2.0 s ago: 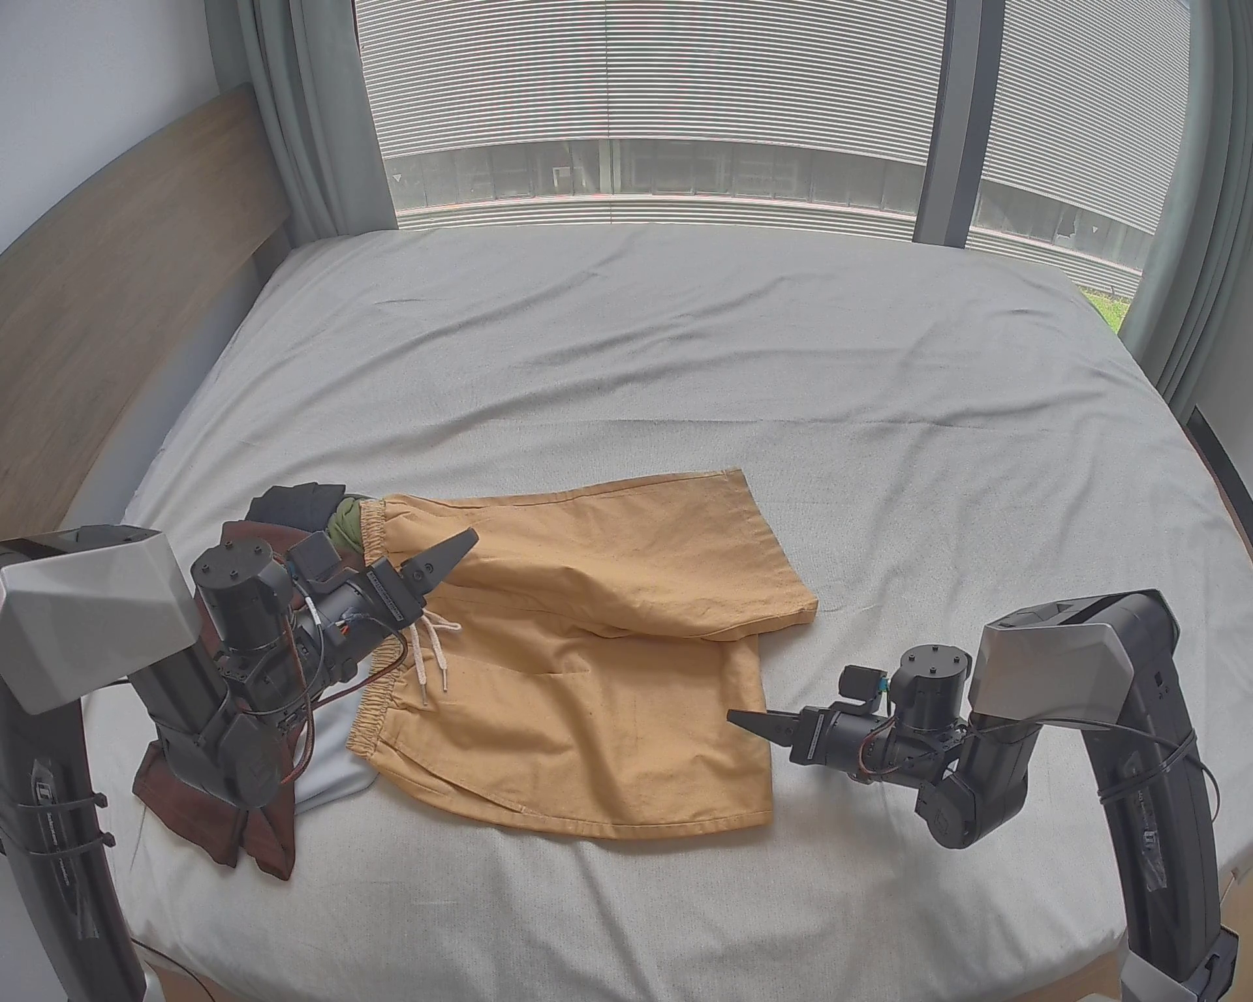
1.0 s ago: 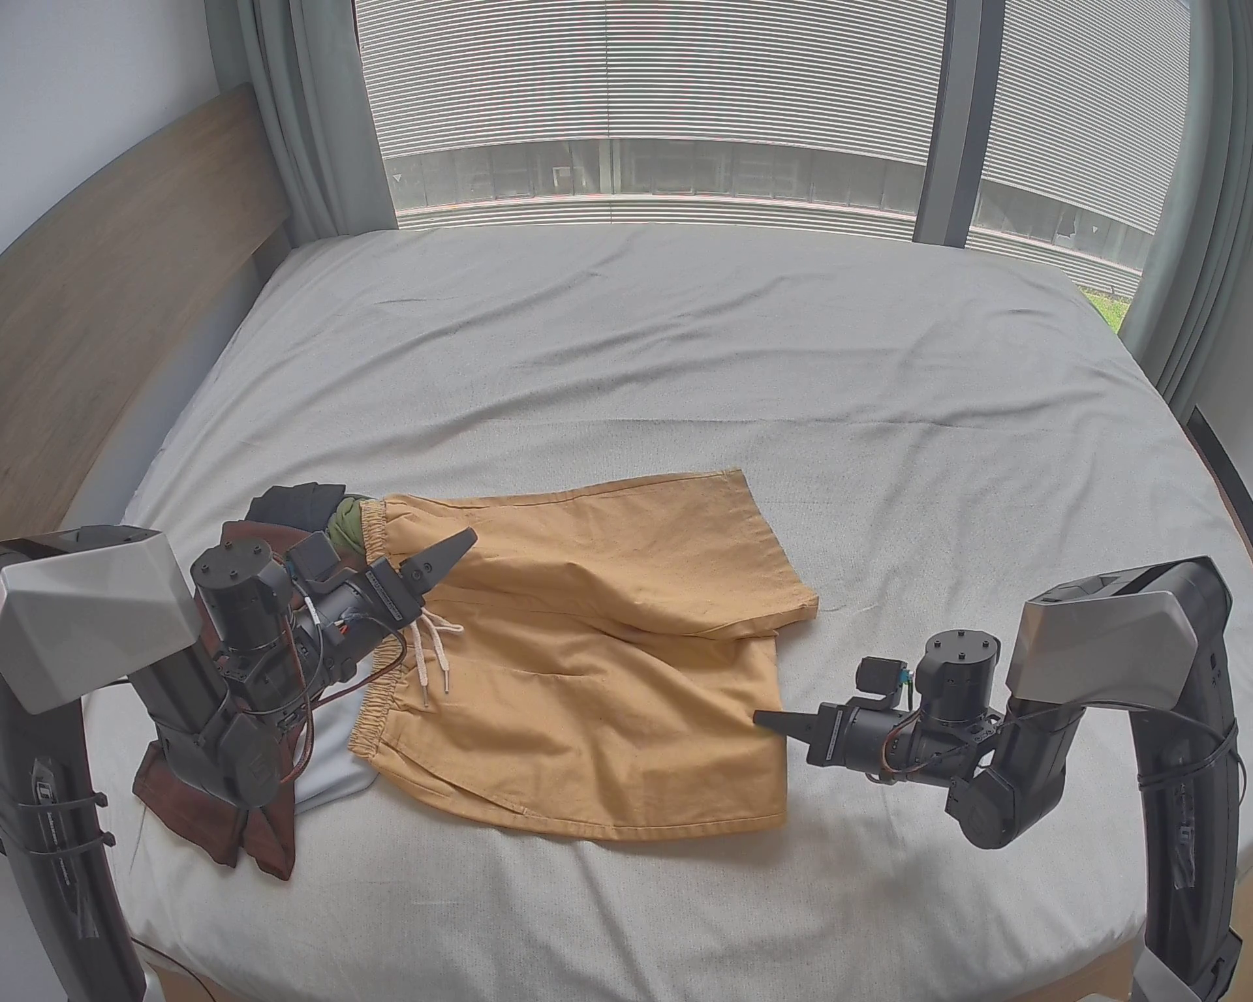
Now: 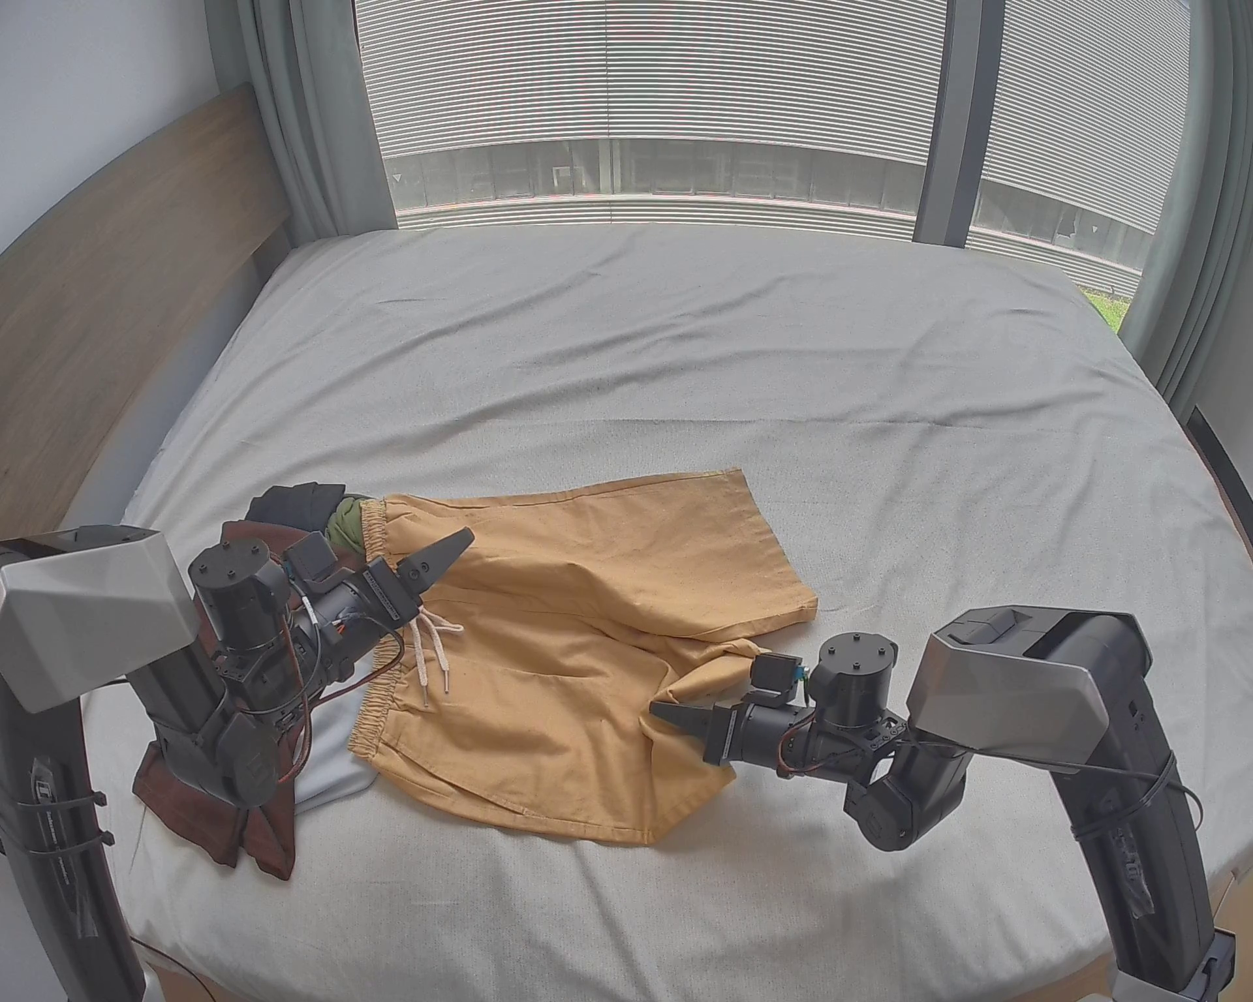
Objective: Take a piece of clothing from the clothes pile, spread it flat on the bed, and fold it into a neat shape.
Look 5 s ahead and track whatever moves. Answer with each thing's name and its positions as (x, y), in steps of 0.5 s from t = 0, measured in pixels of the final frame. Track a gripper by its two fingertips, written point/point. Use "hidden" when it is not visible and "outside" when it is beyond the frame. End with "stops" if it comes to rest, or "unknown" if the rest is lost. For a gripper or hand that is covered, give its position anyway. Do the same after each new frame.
robot's right gripper: (655, 701)/(658, 700) (616, 719)/(662, 711) (685, 735)/(734, 726) (672, 771)/(722, 756) (631, 772)/(681, 748) (599, 771)/(651, 752) (572, 791)/(623, 772) (597, 827)/(650, 811) (572, 812)/(625, 797) (585, 806)/(637, 792) (608, 788)/(662, 780)

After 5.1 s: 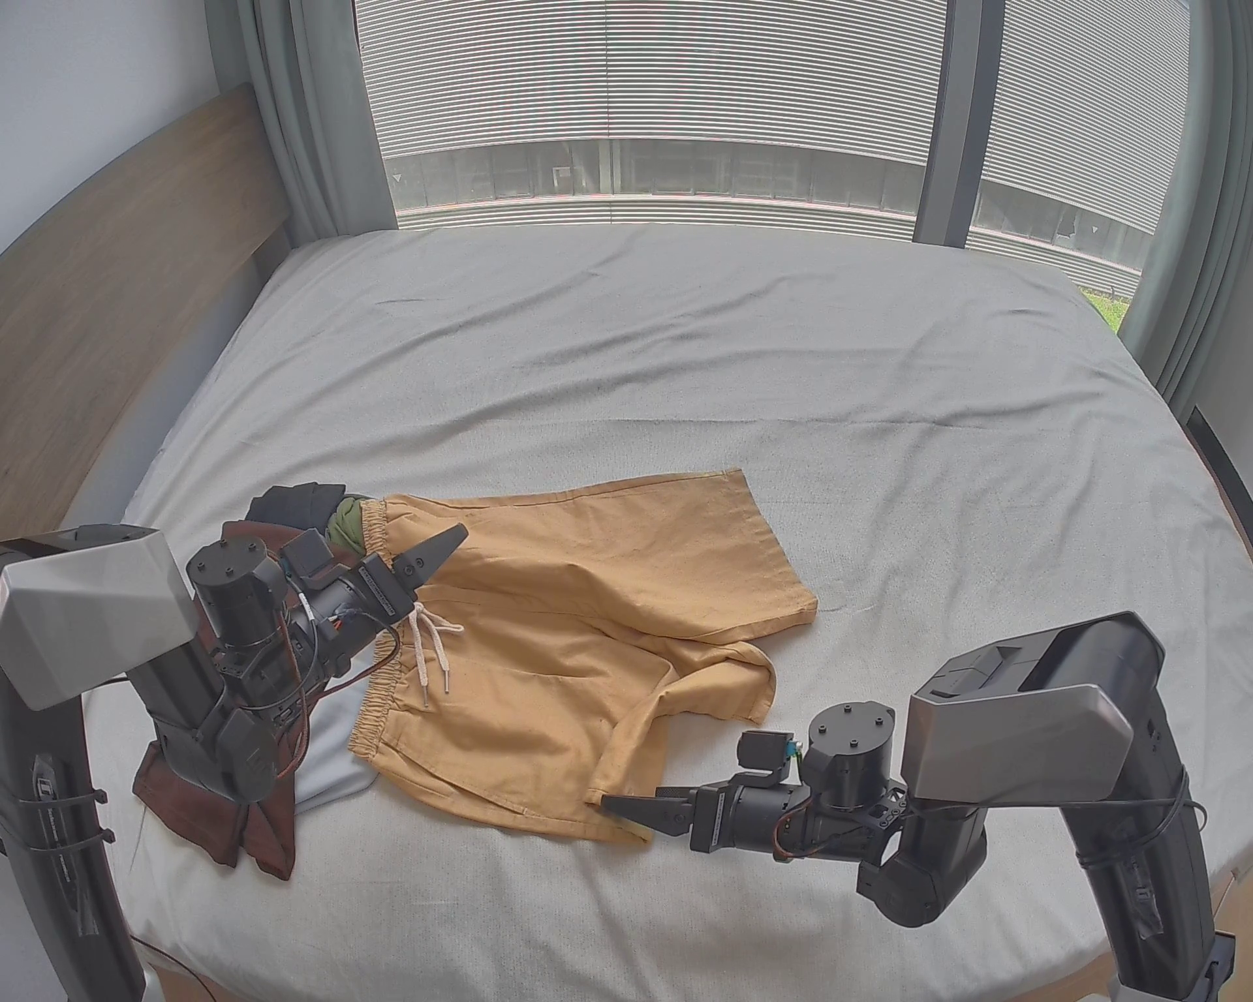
robot's right gripper: (606, 794)/(660, 785) (573, 804)/(625, 801) (585, 784)/(636, 783) (600, 762)/(650, 764) (602, 747)/(650, 755) (630, 752)/(632, 752) (676, 727)/(678, 727) (804, 646)/(806, 647) (806, 598)/(808, 599) (790, 662)/(793, 662) (808, 765)/(811, 764)

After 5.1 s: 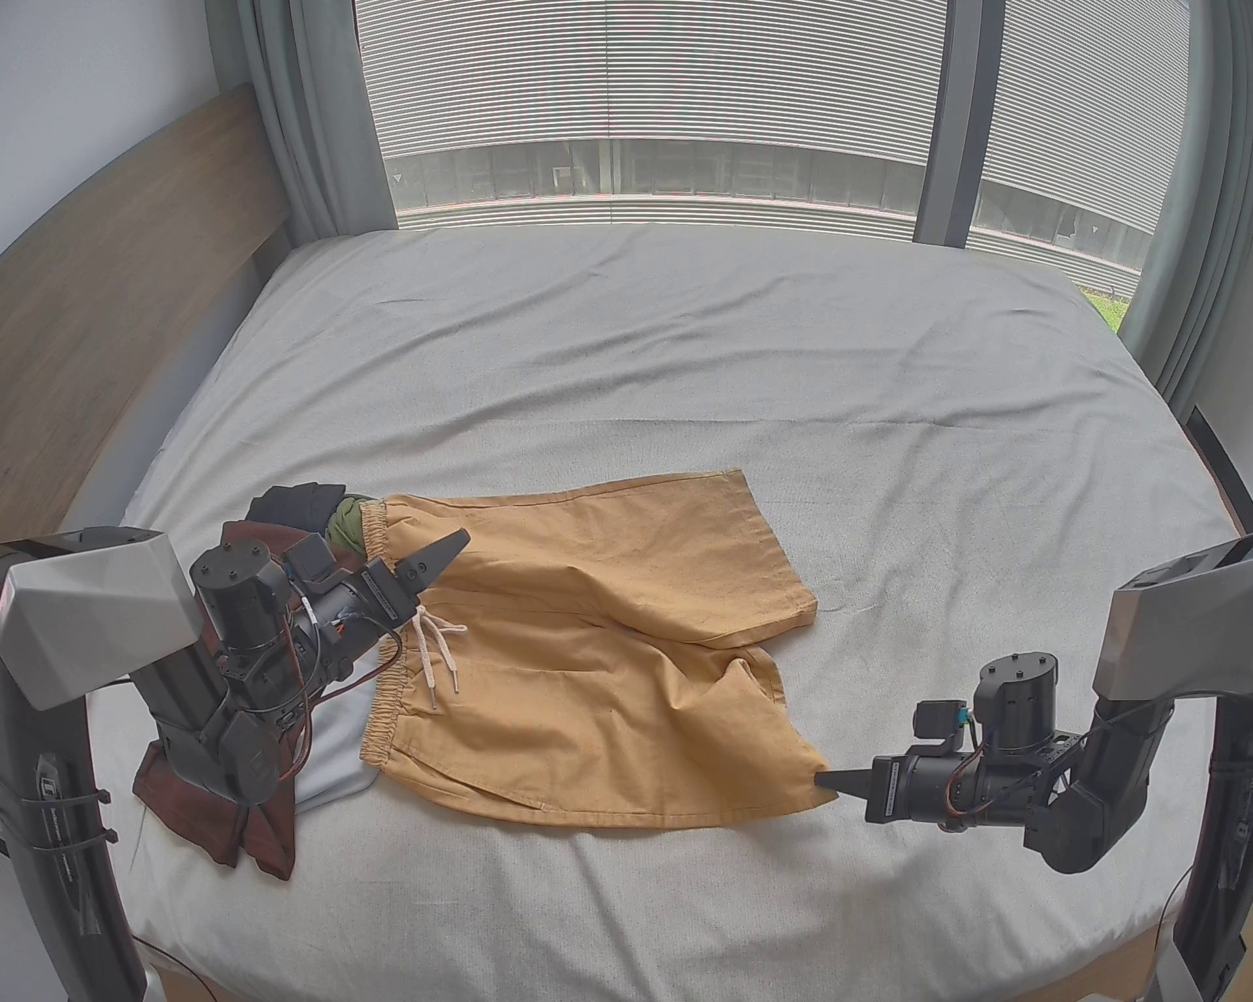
robot's right gripper: (818, 772)/(820, 771) (841, 809)/(843, 809) (811, 826)/(813, 825) (792, 823)/(847, 812) (784, 714)/(834, 735) (737, 677)/(789, 720) (736, 670)/(783, 715) (770, 688)/(773, 692) (772, 682)/(778, 687) (752, 647)/(798, 696) (779, 674)/(783, 678)

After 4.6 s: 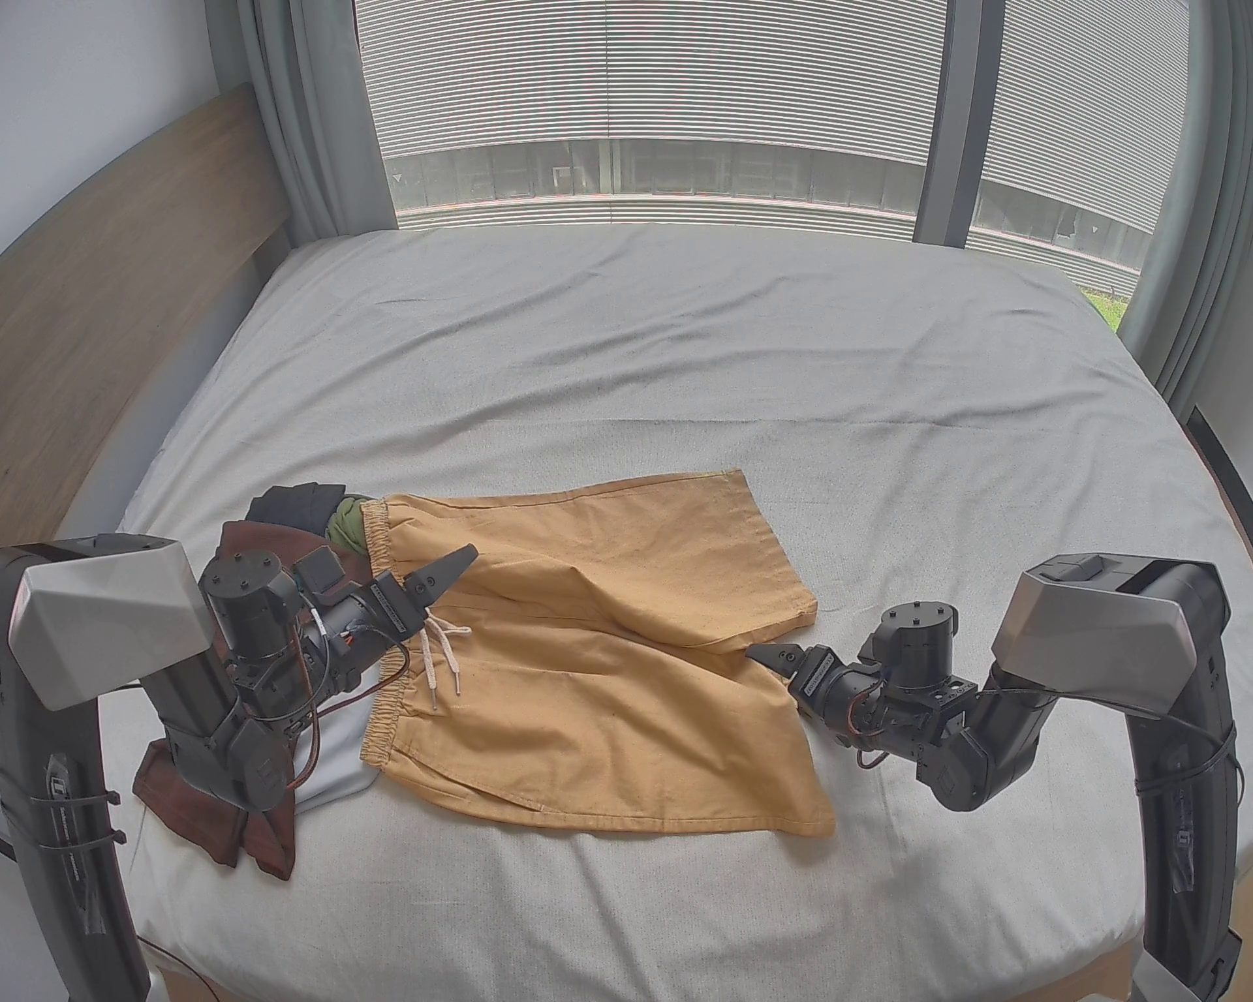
robot's left gripper: (421, 580)/(471, 551) (422, 580)/(472, 551) (424, 585)/(474, 556) (434, 604)/(486, 578) (436, 607)/(488, 582) (436, 606)/(488, 581) (436, 606)/(488, 581) (444, 625)/(498, 601) (450, 675)/(506, 655) (436, 701)/(490, 680) (434, 705)/(488, 683)
robot's right gripper: (753, 648)/(799, 697) (783, 672)/(786, 675) (806, 654)/(808, 657) (806, 636)/(810, 641) (785, 613)/(827, 662) (784, 626)/(823, 673) (806, 646)/(808, 649) (815, 638)/(817, 641) (813, 639)/(815, 641) (826, 623)/(828, 626) (838, 616)/(840, 619)

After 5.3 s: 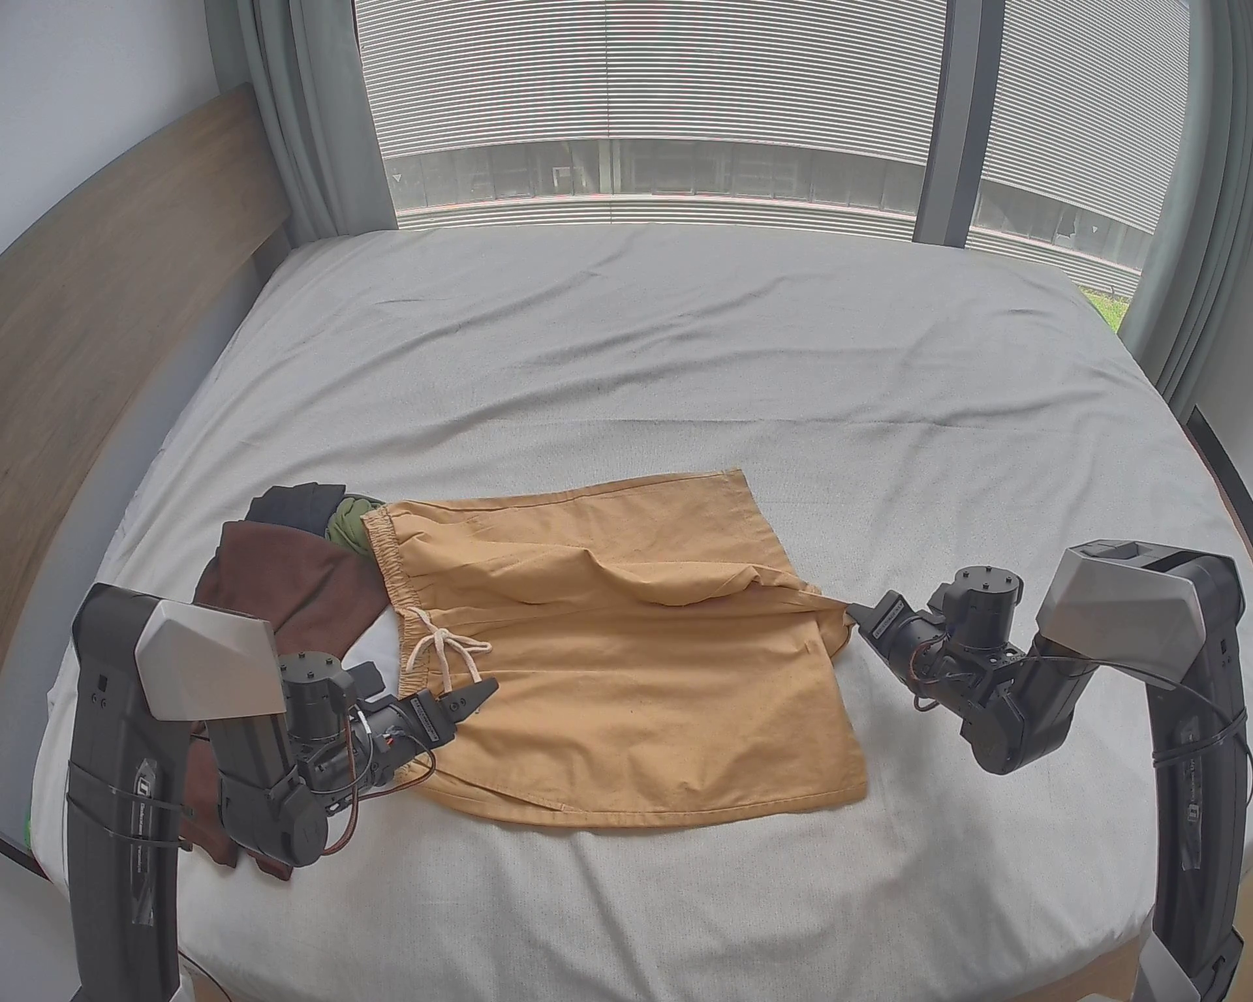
robot's left gripper: (435, 705)/(489, 683) (433, 671)/(487, 647) (375, 681)/(427, 654) (361, 738)/(418, 721) (373, 771)/(430, 755) (387, 758)/(435, 745) (407, 753)/(412, 751) (407, 751)/(411, 750) (402, 741)/(406, 740) stops
robot's right gripper: (853, 605)/(856, 608) (840, 578)/(869, 610) (854, 570)/(902, 608) (863, 581)/(912, 615) (862, 582)/(911, 616) (863, 580)/(912, 615) (850, 646)/(901, 675) (826, 745)/(882, 764) (801, 758)/(857, 773) (791, 758)/(843, 779) (809, 726)/(854, 754)

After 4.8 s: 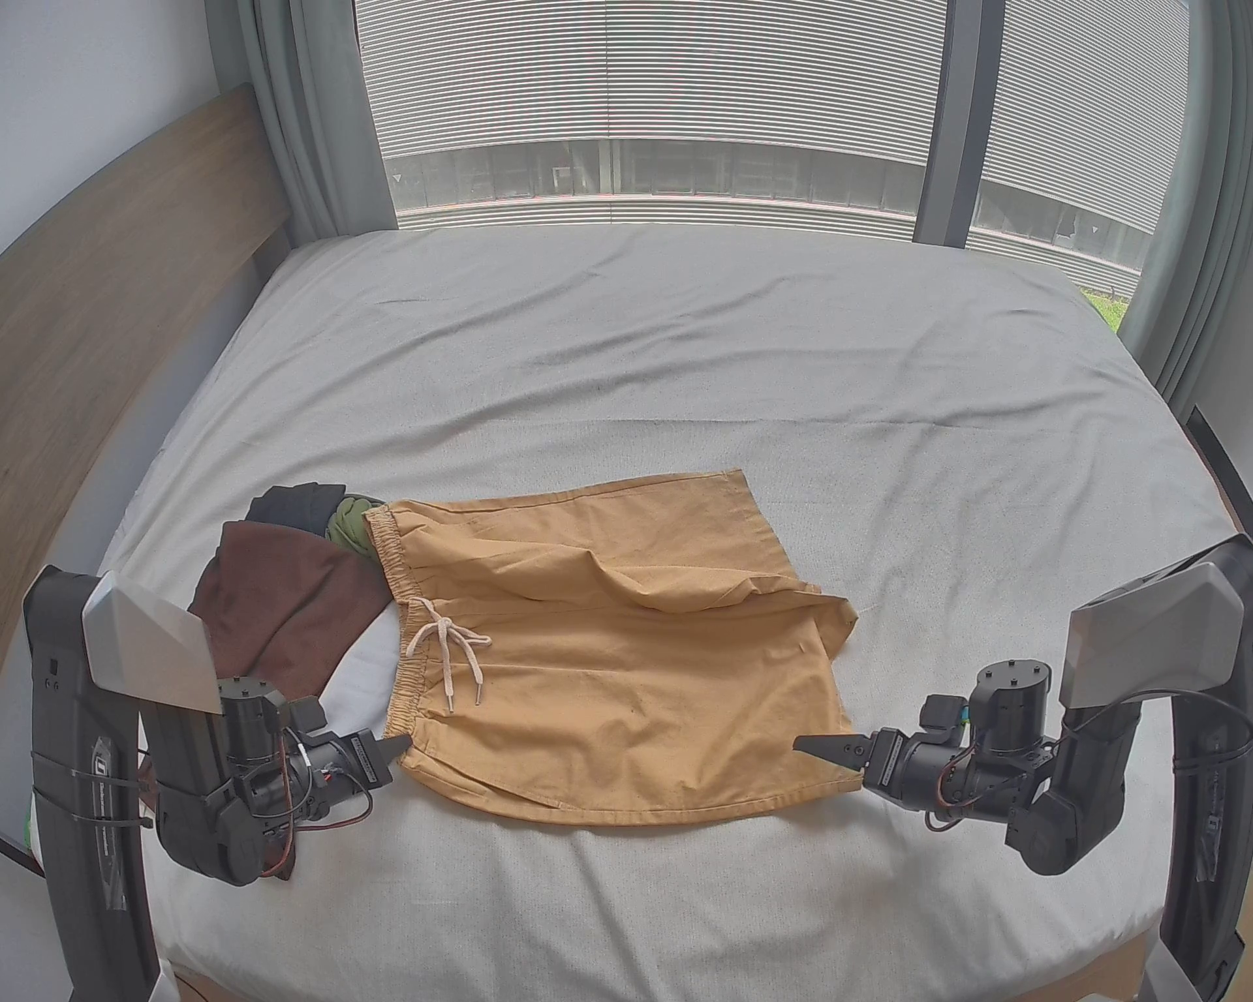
tan drawstring shorts: (617, 650) (617, 650) (617, 650) (618, 661) (618, 672) (619, 682) (619, 688) (619, 690) (619, 693) (619, 697) (615, 673)
robot's left gripper: (402, 737)/(406, 736) (401, 737)/(406, 736) (401, 734)/(405, 732) (401, 733)/(405, 732) (400, 758)/(404, 756) (377, 792)/(381, 791) (380, 806)/(384, 805) (383, 814)/(387, 813) (382, 837)/(387, 836) (383, 835)/(387, 835) (382, 765)/(386, 764)
robot's right gripper: (799, 740)/(845, 766) (812, 724)/(857, 752) (801, 748)/(847, 774) (825, 762)/(829, 764) (849, 794)/(851, 795) (860, 816)/(863, 816) (862, 822)/(865, 823) (863, 822)/(865, 823) (869, 833)/(872, 834) (869, 828)/(872, 828) (873, 753)/(875, 753)

